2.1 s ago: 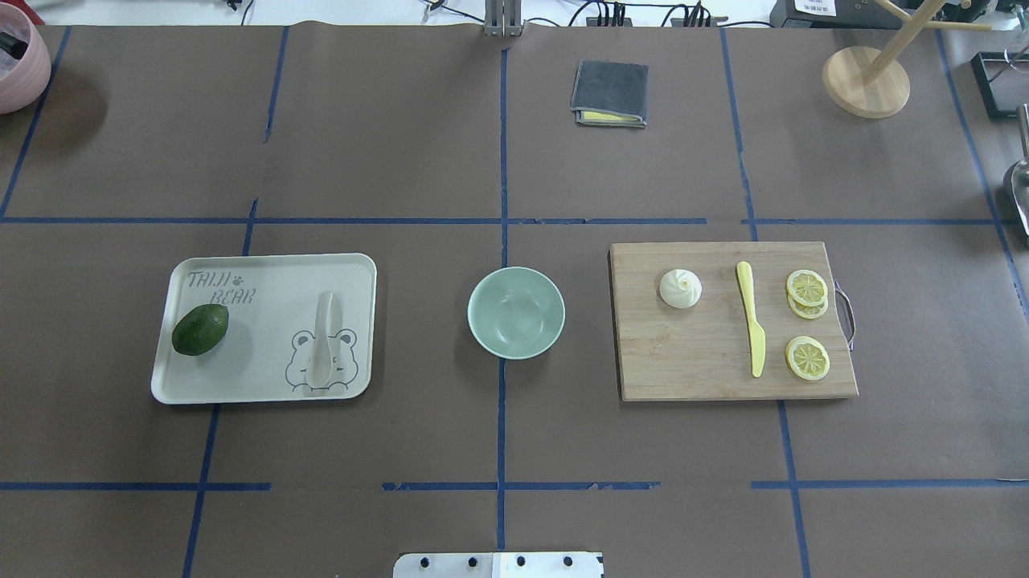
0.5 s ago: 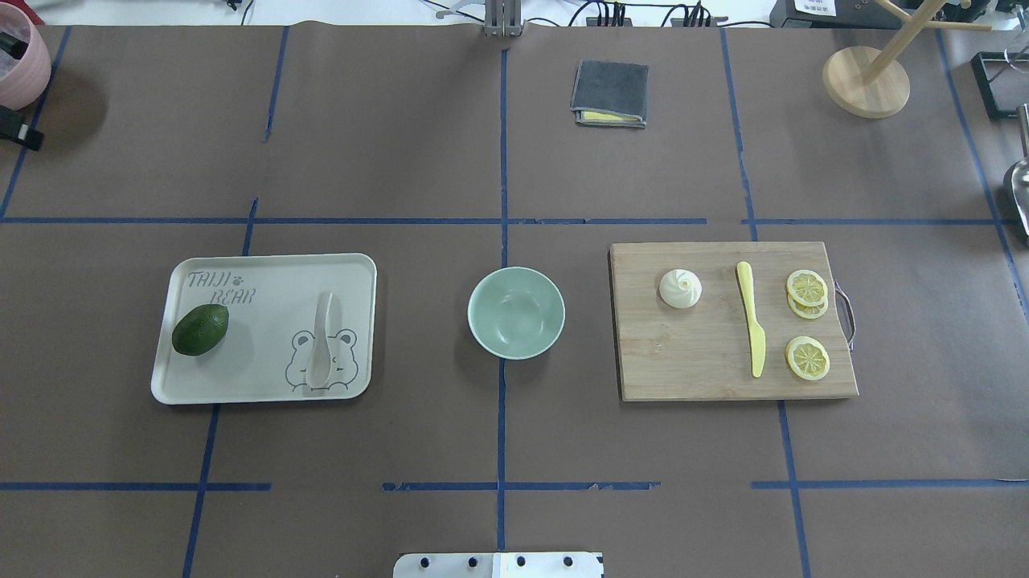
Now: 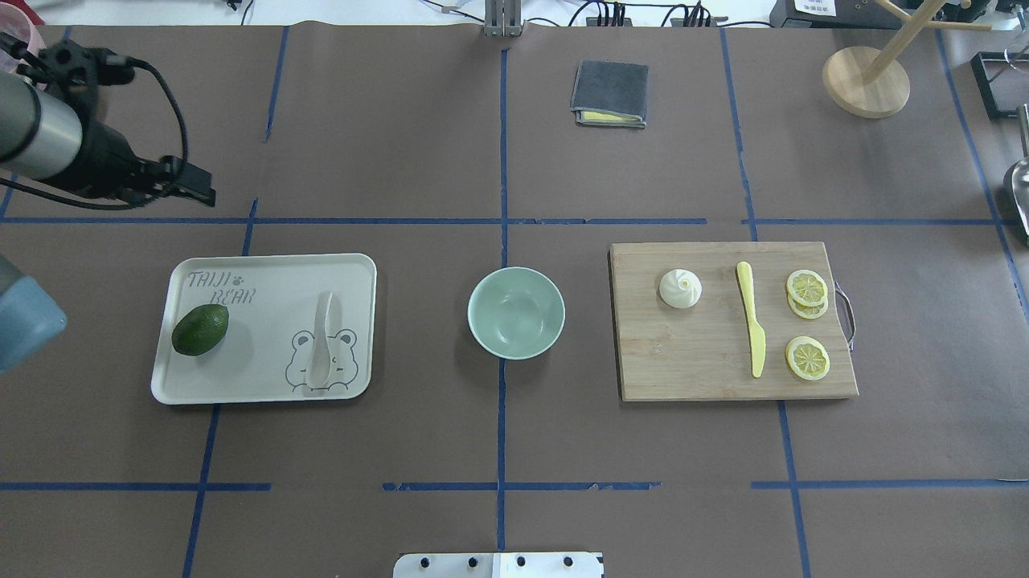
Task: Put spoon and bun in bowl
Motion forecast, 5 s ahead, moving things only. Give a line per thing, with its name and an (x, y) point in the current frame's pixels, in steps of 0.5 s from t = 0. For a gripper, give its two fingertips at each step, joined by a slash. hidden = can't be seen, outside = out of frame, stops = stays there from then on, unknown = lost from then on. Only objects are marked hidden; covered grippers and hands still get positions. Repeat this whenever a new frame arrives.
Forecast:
white ceramic spoon: (323, 342) (323, 342) (323, 342) (323, 342) (323, 342) (323, 342) (323, 328) (322, 312) (374, 294) (417, 293) (467, 298)
robot's left gripper: (146, 199)/(211, 200) (242, 279)/(299, 273) (276, 301)/(327, 296) (295, 311)/(339, 307) (302, 316)/(337, 314) (310, 319)/(333, 318) (320, 317)/(330, 316) (312, 284)/(323, 283) (362, 255)/(373, 251) (406, 255)/(417, 250) (448, 273)/(458, 267)
robot's right gripper: outside (1027, 169)/outside (957, 161)/(1017, 175) (908, 157)/(967, 173) (876, 158)/(936, 175) (839, 166)/(900, 183) (783, 178)/(845, 195) (718, 222)/(778, 236) (657, 267)/(715, 276) (648, 283)/(704, 290) (668, 287)/(683, 289)

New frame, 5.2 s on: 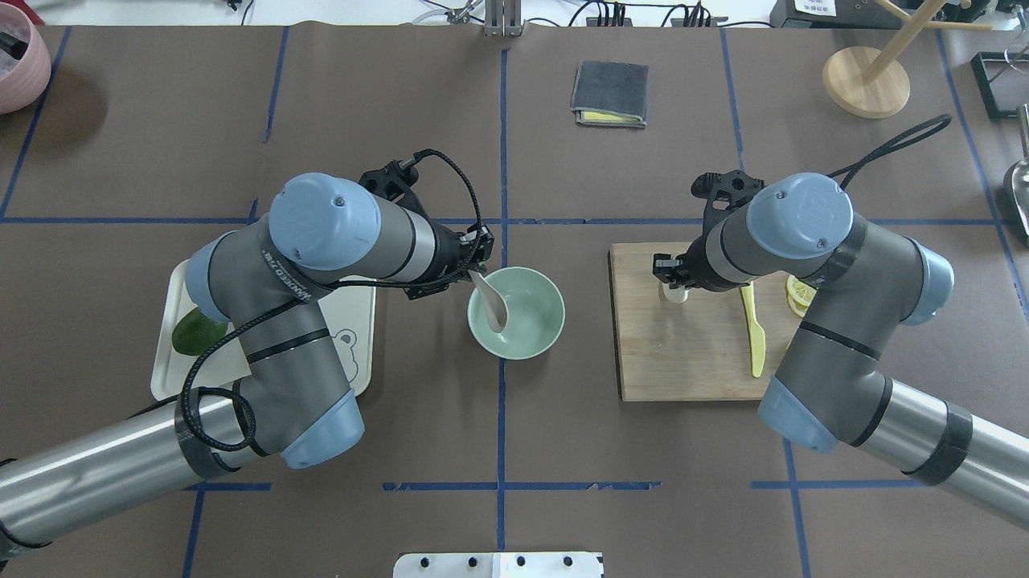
white ceramic spoon: (490, 300) (515, 291) (516, 295) (516, 300) stops
white steamed bun: (677, 286) (680, 273) (674, 267) (631, 262) (559, 276) (524, 296) (523, 315) stops
robot's left gripper: (470, 272)/(480, 266) (497, 263)/(505, 257) (490, 260)/(513, 243) (435, 252)/(485, 216) (328, 193)/(392, 172) (209, 132)/(279, 120) (146, 112)/(220, 112) (58, 93)/(133, 99) outside/(21, 117) outside outside
robot's right gripper: (673, 282)/(681, 283) (677, 269)/(685, 270) (674, 265)/(681, 266) (632, 248)/(638, 249) (553, 270)/(559, 270) (511, 295)/(524, 295) (491, 298)/(536, 300) (481, 293)/(544, 297) (540, 240)/(613, 252) (689, 192)/(762, 197) (857, 186)/(928, 176)

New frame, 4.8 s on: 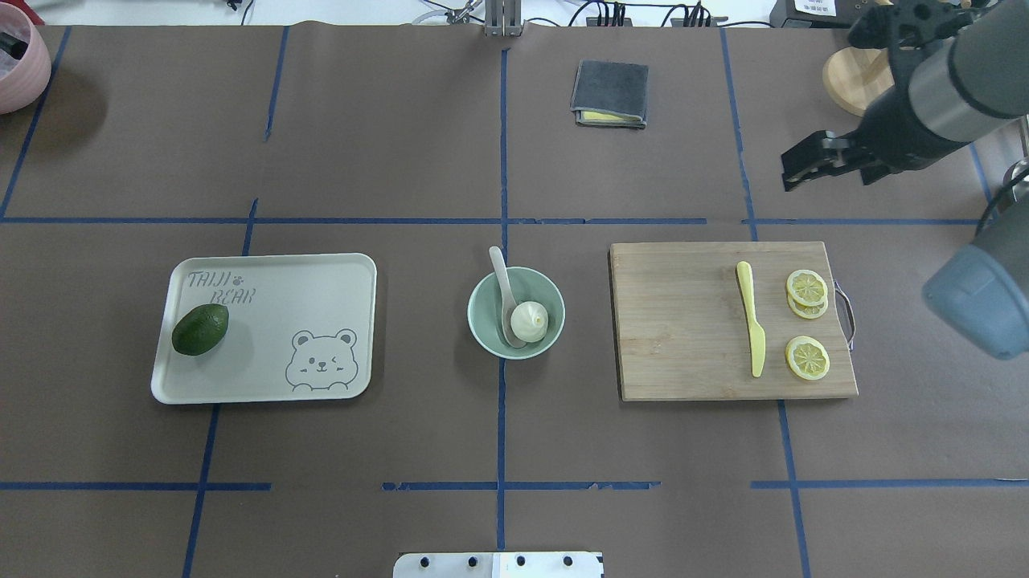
robot's right gripper: (786, 184)/(858, 179) (952, 198)/(1019, 182) outside outside outside outside outside stops

